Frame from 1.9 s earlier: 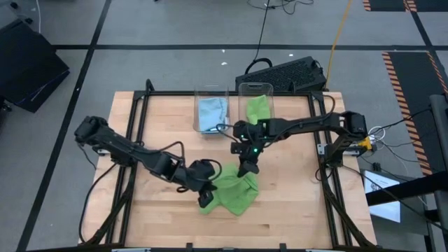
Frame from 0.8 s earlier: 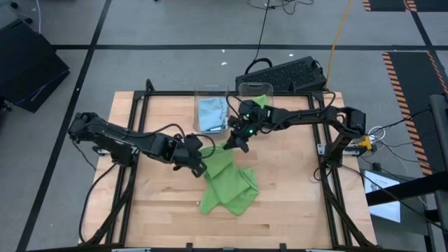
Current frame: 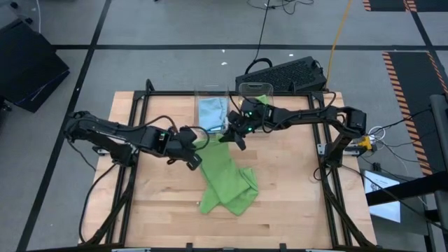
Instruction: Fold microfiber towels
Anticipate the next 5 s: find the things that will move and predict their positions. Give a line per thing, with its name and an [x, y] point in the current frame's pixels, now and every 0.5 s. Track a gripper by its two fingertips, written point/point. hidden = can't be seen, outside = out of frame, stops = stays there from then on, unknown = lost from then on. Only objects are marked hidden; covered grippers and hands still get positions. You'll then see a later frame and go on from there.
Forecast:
green microfiber towel: [221, 165] [225, 174] [226, 178] [228, 180] [229, 181] [230, 182] [230, 182] [230, 182] [229, 181] [232, 182] [232, 183]
robot's left gripper: [193, 147]/[193, 148] [206, 169]/[206, 169] [214, 184]/[214, 184] [219, 189]/[219, 190] [220, 193]/[222, 199] [214, 182]/[219, 188] [207, 170]/[215, 176] [203, 175]/[210, 181] [205, 178]/[206, 180] [211, 181]/[211, 182] [211, 180]/[215, 185]
robot's right gripper: [220, 139]/[220, 139] [228, 155]/[228, 155] [234, 167]/[234, 167] [239, 179]/[239, 178] [244, 182]/[243, 179] [249, 183]/[247, 179] [251, 177]/[250, 172] [240, 167]/[240, 162] [228, 167]/[230, 158] stops

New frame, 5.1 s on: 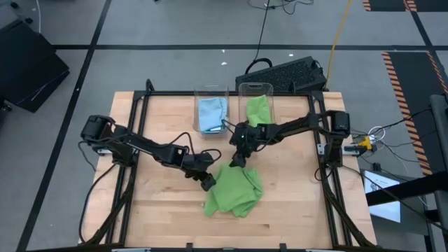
green microfiber towel: [232, 183] [232, 184] [232, 184] [232, 178] [232, 171] [232, 164] [230, 169] [228, 175] [227, 177] [228, 176] [227, 169]
robot's left gripper: [212, 180]/[215, 184] [206, 172]/[210, 177] [211, 175]/[216, 182] [217, 164]/[222, 171] [226, 162]/[230, 169] [221, 154]/[223, 161] [219, 157]/[219, 157] [217, 176]/[217, 176] [212, 168]/[212, 169] [218, 189]/[218, 189] [218, 174]/[218, 175]
robot's right gripper: [229, 166]/[232, 159] [230, 171]/[232, 166] [232, 170]/[232, 169] [229, 167]/[229, 167] [228, 158]/[228, 158] [233, 150]/[233, 150] [234, 148]/[234, 148] [239, 167]/[239, 167] [229, 154]/[229, 154] [240, 173]/[240, 172] [230, 152]/[230, 152]

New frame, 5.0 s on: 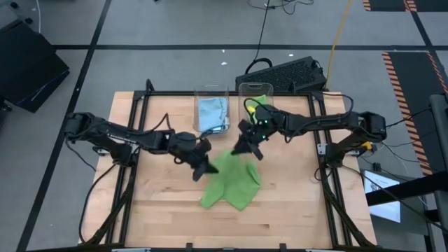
robot's left gripper: [218, 174]/[218, 175] [214, 162]/[214, 162] [222, 187]/[222, 188] [221, 175]/[222, 176] [217, 171]/[217, 172] [213, 159]/[218, 166] [212, 152]/[217, 157] [217, 169]/[218, 170] [218, 172]/[219, 172] stops
robot's right gripper: [230, 152]/[230, 152] [235, 150]/[235, 150] [244, 176]/[244, 176] [241, 165]/[241, 165] [241, 160]/[241, 159] [240, 159]/[243, 158] [242, 161]/[248, 160] [239, 162]/[246, 161] [232, 164]/[239, 164] stops

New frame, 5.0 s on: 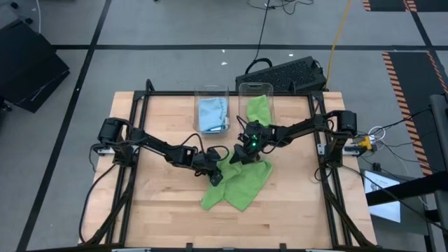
green microfiber towel: [224, 169] [224, 169] [224, 168] [223, 164] [222, 161] [221, 159] [229, 139] [240, 115] [250, 95] [261, 95] [268, 96]
green microfiber towel: [237, 185] [237, 184] [237, 184] [237, 182] [237, 184] [237, 186] [235, 188] [233, 190] stops
robot's left gripper: [219, 171]/[220, 172] [220, 171]/[220, 171] [220, 170]/[220, 170] [217, 163]/[219, 166] [224, 180]/[226, 186] [218, 189]/[221, 194] [212, 194]/[215, 200] [215, 184]/[218, 190] [217, 174]/[220, 179] [214, 161]/[218, 165] [216, 154]/[220, 158]
robot's right gripper: [229, 163]/[236, 165] [230, 163]/[236, 164] [231, 164]/[232, 164] [231, 159]/[232, 160] [230, 158]/[230, 158] [229, 154]/[229, 154] [228, 145]/[228, 145] [234, 126]/[234, 126] [262, 91]/[262, 91] [278, 89]/[278, 89] [275, 93]/[275, 93]

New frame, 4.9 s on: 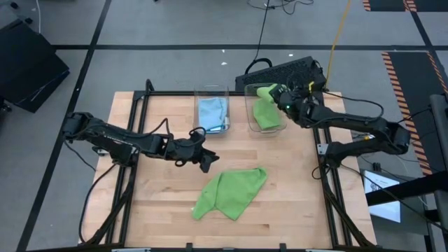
green microfiber towel: [268, 94] [266, 102] [266, 105] [266, 106] stops
robot's left gripper: [216, 154]/[219, 158] [216, 152]/[220, 156] [216, 151]/[220, 155] [216, 151]/[220, 155] [217, 152]/[220, 156] [215, 152]/[218, 156] [211, 153]/[215, 158] [211, 153]/[215, 158] [214, 156]/[218, 161] [208, 184]/[209, 193] [193, 211]/[190, 223]
robot's right gripper: [275, 93]/[275, 93] [269, 101]/[269, 101] [269, 102]/[271, 106] [273, 103]/[277, 109] [270, 95]/[273, 99] [259, 97]/[260, 97] [278, 116]/[278, 115] [276, 118]/[276, 118] [277, 112]/[277, 112] [277, 110]/[277, 110] [271, 125]/[271, 125]

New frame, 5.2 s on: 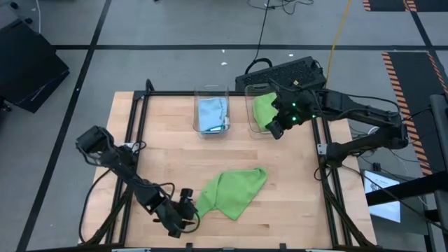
green microfiber towel: [232, 192] [232, 192] [233, 190] [225, 183] [219, 164] [212, 145] [207, 131] [200, 122] [195, 118] [195, 118] [192, 114]
robot's left gripper: [198, 212]/[194, 223] [200, 214]/[198, 220] [203, 203]/[203, 203] [206, 168]/[206, 168] [200, 123]/[200, 123] [205, 110]/[205, 110] [202, 97]/[202, 97] [190, 90]/[190, 90] [185, 86]/[185, 86] [187, 86]/[187, 86] [179, 80]/[179, 80]
robot's right gripper: [266, 127]/[266, 127] [265, 136]/[265, 136] [256, 132]/[256, 132] [240, 142]/[241, 138] [225, 141]/[223, 135] [225, 142]/[223, 134] [212, 147]/[215, 139] [199, 151]/[205, 145] [188, 151]/[195, 143] [180, 146]/[189, 137] [185, 141]/[186, 141]

